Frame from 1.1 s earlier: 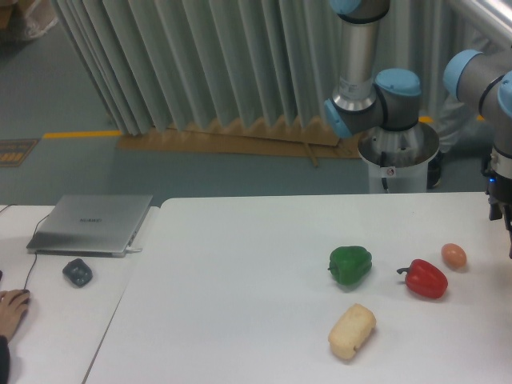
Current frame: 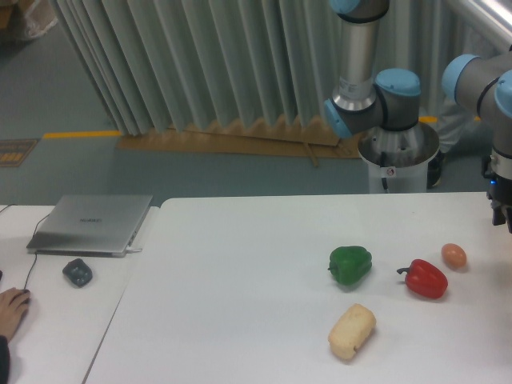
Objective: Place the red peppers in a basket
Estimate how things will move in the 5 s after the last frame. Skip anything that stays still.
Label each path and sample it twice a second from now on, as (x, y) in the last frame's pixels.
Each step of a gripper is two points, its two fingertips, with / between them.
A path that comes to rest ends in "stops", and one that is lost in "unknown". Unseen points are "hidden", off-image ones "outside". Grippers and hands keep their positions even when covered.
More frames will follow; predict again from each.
red bell pepper: (426, 279) (426, 279) (426, 279) (426, 279) (426, 279) (426, 279) (431, 278) (437, 278) hidden hidden hidden
robot gripper: outside (453, 273)/(449, 263) (416, 264)/(449, 225) (409, 277)/(443, 235) (405, 290)/(438, 249) (409, 297)/(440, 257) (420, 294)/(443, 260) (430, 291)/(447, 262) outside outside outside

